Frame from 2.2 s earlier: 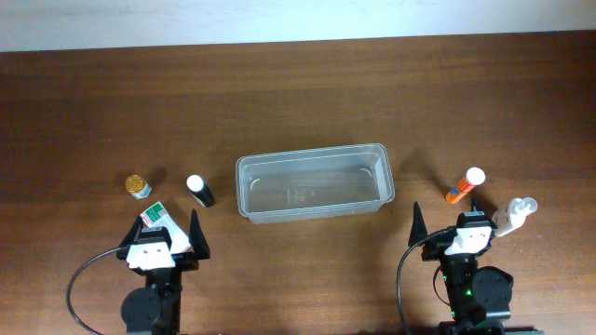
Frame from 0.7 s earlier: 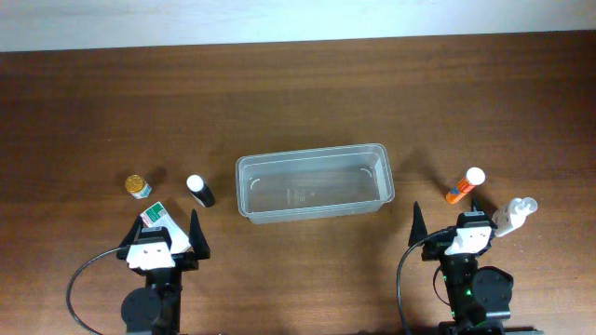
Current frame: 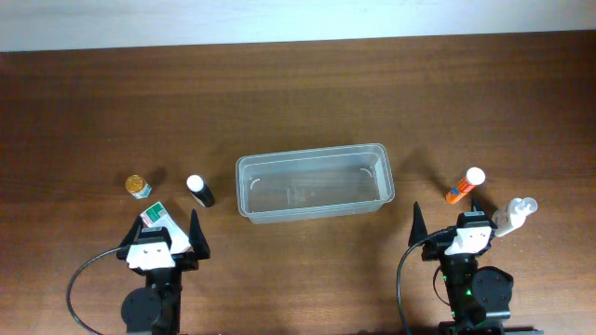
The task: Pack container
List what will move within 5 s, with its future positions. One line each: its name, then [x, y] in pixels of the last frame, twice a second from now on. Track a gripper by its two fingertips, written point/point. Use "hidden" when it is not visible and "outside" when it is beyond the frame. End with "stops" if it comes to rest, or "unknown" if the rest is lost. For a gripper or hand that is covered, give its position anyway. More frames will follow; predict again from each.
orange tube with white cap: [466, 186] [466, 186] [466, 186] [466, 186] [466, 186] [466, 186] [466, 186] [466, 186] [467, 189] [457, 170] [416, 143]
robot's left gripper: [142, 217]/[193, 212] [142, 217]/[193, 212] [142, 217]/[192, 211] [130, 214]/[184, 208] [133, 190]/[187, 185] [155, 194]/[204, 190] stops
robot's right gripper: [418, 205]/[466, 200] [418, 205]/[466, 200] [418, 205]/[466, 201] [433, 200]/[485, 199] [452, 150]/[505, 161] [454, 159]/[499, 177] [441, 178]/[483, 195] [457, 183]/[481, 194] [463, 186]/[473, 191] [460, 173]/[467, 176] [401, 143]/[408, 142]

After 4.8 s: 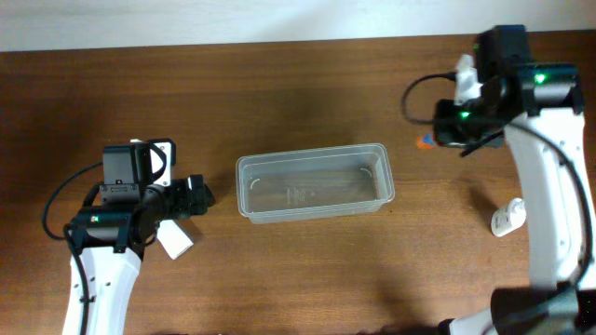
orange tube with white cap: [441, 139] [380, 151] [371, 160] [373, 162] [375, 165] [377, 164] stops
robot's right gripper: [435, 137]/[442, 138] [378, 150]/[385, 148] [370, 161]/[377, 160] [373, 165]/[380, 163] [371, 166]/[379, 165] [366, 166]/[383, 163] [369, 153]/[387, 149] [389, 131]/[412, 129] [514, 129]/[566, 161] [511, 176]/[555, 208] [497, 199]/[536, 229]

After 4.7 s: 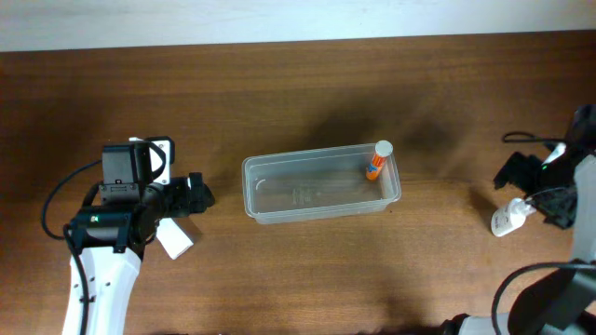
white bottle with clear cap: [512, 217] [512, 217] [513, 217] [511, 217] [480, 199] [423, 168] [395, 171] [386, 177] [383, 183] stops
robot's right gripper: [497, 188]/[538, 218] [503, 203]/[533, 226] [513, 210]/[524, 218] [513, 210]/[522, 216] [492, 185]/[501, 188] [420, 172]/[429, 172] [392, 168]/[399, 168] [384, 176]/[391, 176] [378, 184]/[392, 183] [375, 184]/[395, 183] [385, 170]/[410, 168]

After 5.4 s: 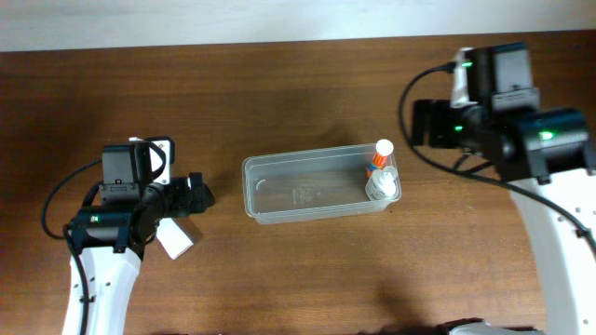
dark bottle with white cap: [200, 191] [200, 191] [200, 191] [200, 191] [201, 191] [202, 192] [229, 188] [308, 173] [332, 180] stops
robot's left gripper: [151, 190]/[200, 186] [151, 191]/[200, 187] [150, 157]/[199, 151] [179, 176]/[205, 172] [187, 186]/[206, 183] [193, 188]/[201, 187] [200, 156]/[211, 155] [307, 150]/[317, 155] [326, 170]/[344, 179] [310, 158]/[350, 178] [162, 148]/[217, 142]
robot's right gripper: [414, 120]/[470, 121] [469, 142]/[520, 162] [448, 182]/[494, 200] stops

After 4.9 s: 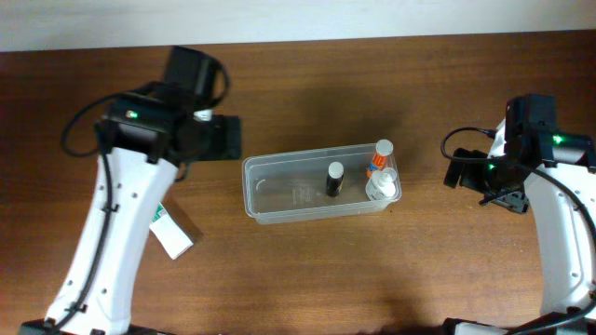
small jar with gold lid: hidden [138, 187] [138, 187] [140, 187] [145, 182] hidden hidden [301, 182] stops
robot's left gripper: [178, 144]/[233, 143] [116, 182]/[158, 158] [123, 195]/[161, 172] [134, 193]/[154, 182] [140, 192]/[154, 185] [238, 144]/[256, 144] [301, 171]/[318, 175] [290, 170]/[320, 176] [122, 170]/[173, 149] [150, 235]/[185, 206] [162, 241]/[186, 220]

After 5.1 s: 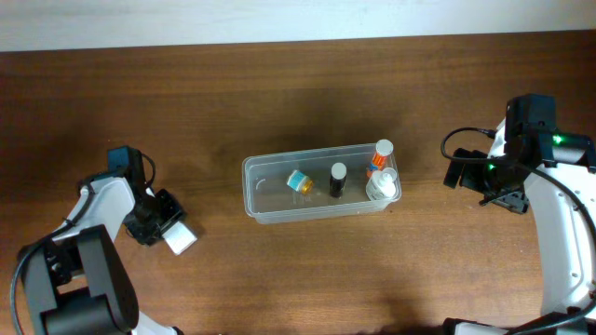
white and green box: [170, 226] [169, 205] [210, 184] [251, 192] [283, 198] stops
robot's left gripper: [167, 236]/[182, 223] [167, 205]/[180, 195] [257, 163]/[272, 171] [261, 165]/[292, 187] [145, 124]/[198, 120] [122, 156]/[175, 144] [122, 233]/[179, 225] [131, 268]/[187, 259] stops
robot's right gripper: [448, 180]/[494, 199] [448, 181]/[494, 199] [448, 180]/[494, 199] [448, 180]/[494, 199] [425, 147]/[473, 154] [429, 147]/[479, 153] [458, 222]/[514, 230] [457, 248]/[513, 255] [447, 215]/[499, 220] [424, 202]/[472, 201] [423, 203]/[472, 201]

